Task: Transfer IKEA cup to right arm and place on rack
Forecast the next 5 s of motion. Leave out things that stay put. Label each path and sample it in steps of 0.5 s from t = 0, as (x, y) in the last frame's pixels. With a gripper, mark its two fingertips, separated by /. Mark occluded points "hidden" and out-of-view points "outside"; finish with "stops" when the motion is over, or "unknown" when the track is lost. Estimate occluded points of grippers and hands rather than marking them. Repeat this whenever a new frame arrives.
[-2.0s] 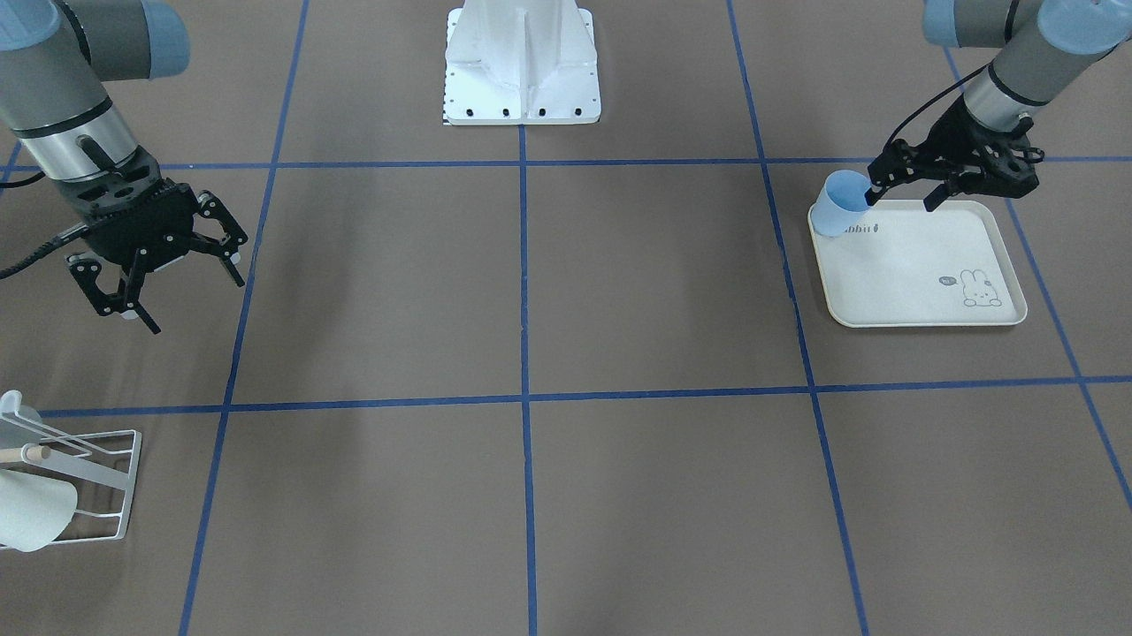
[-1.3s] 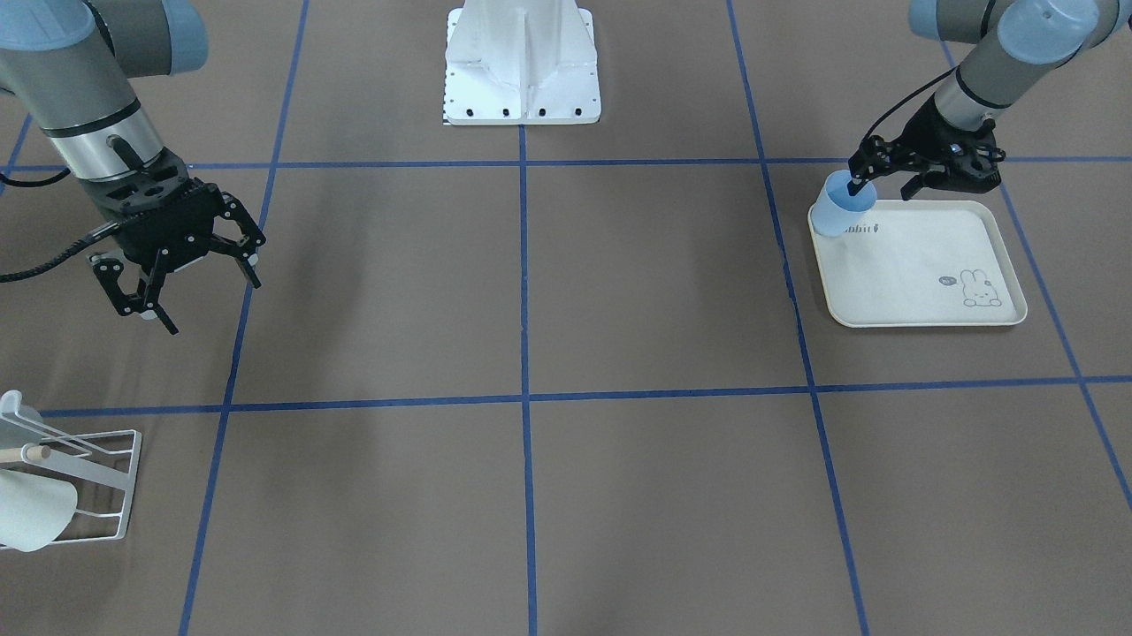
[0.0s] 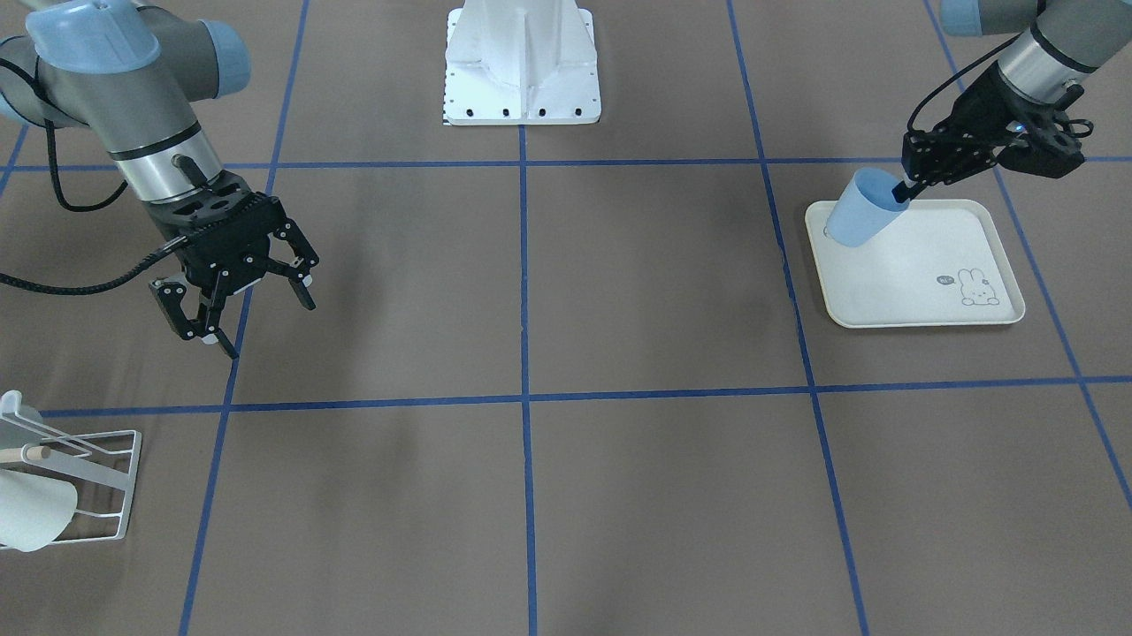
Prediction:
light blue cup: (865, 207) (845, 219) (766, 213) (678, 204) (612, 195) (588, 187) (578, 183) (576, 180) (562, 193) (529, 228) (477, 265)
robot's left gripper: (898, 199)/(897, 199) (856, 212)/(855, 212) (775, 203)/(774, 203) (698, 197)/(697, 197) (646, 183)/(645, 183) (621, 172)/(620, 172) (614, 172)/(613, 172) (611, 172)/(610, 172) (617, 174)/(596, 171) (672, 185)/(615, 175) (786, 237)/(733, 228)
robot's right gripper: (306, 309)/(236, 353) (377, 308)/(313, 358) (478, 262)/(427, 316) (543, 223)/(502, 272) (577, 208)/(538, 255) (581, 203)/(543, 250) (586, 194)/(550, 240) (589, 191)/(557, 234) (590, 194)/(563, 229) (572, 214)/(545, 247) (495, 280)/(458, 313)

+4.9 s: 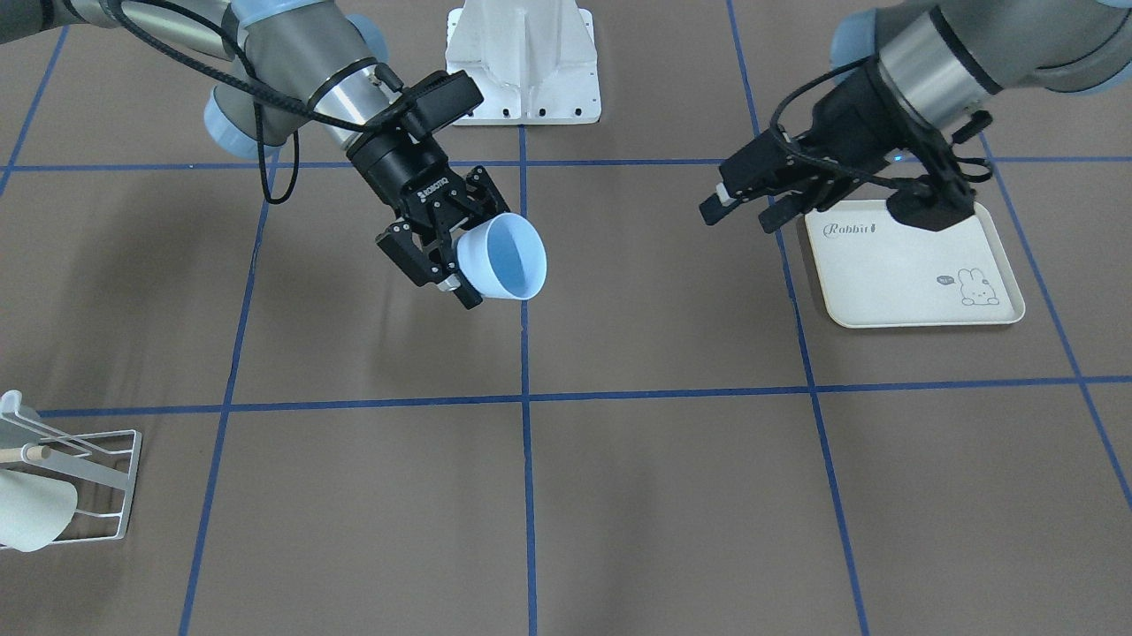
light blue cup: (501, 258) (346, 303) hidden hidden hidden (5, 385) (13, 392) (22, 399) (30, 405) (38, 412) (41, 413)
robot's left gripper: (761, 227)/(707, 218) (905, 280)/(849, 269) (942, 283)/(884, 271) (941, 281)/(884, 269) stops
robot's right gripper: (512, 270)/(477, 304) (362, 321)/(319, 356) (128, 341)/(88, 371) outside outside outside outside outside outside/(15, 429) outside/(28, 430) outside/(15, 423)

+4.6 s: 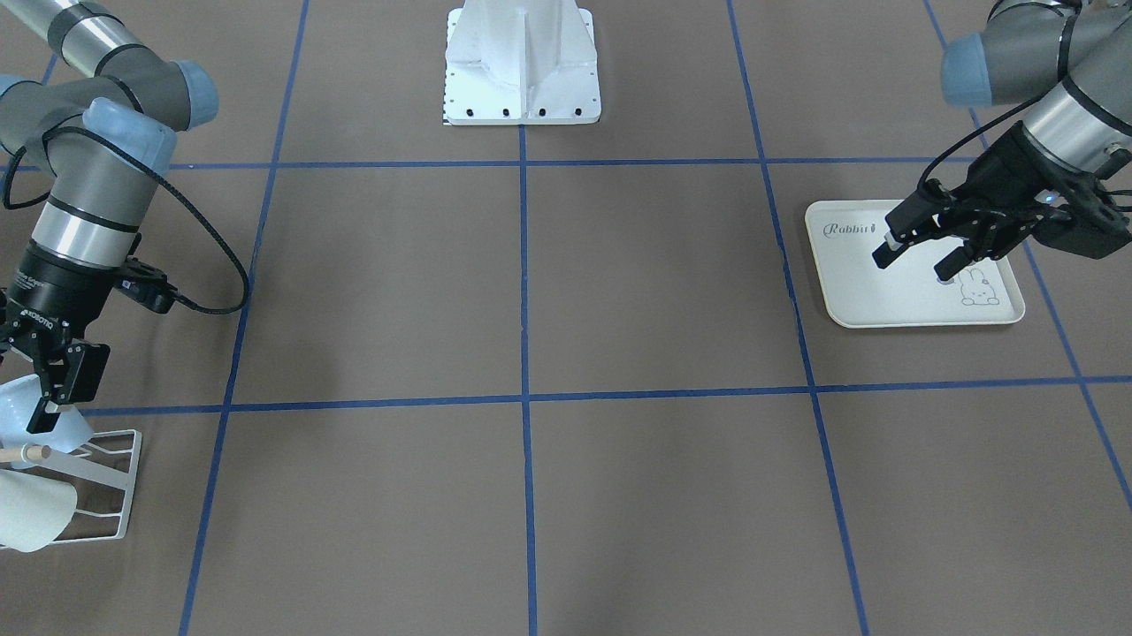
robot's left gripper: (936, 276)/(879, 264) (945, 276)/(887, 262) (1039, 281)/(971, 263) outside/(1093, 244) outside outside outside stops
robot's right gripper: outside/(34, 430) outside (31, 339)/outside (106, 291)/(7, 333) (62, 266)/outside outside outside outside outside outside outside

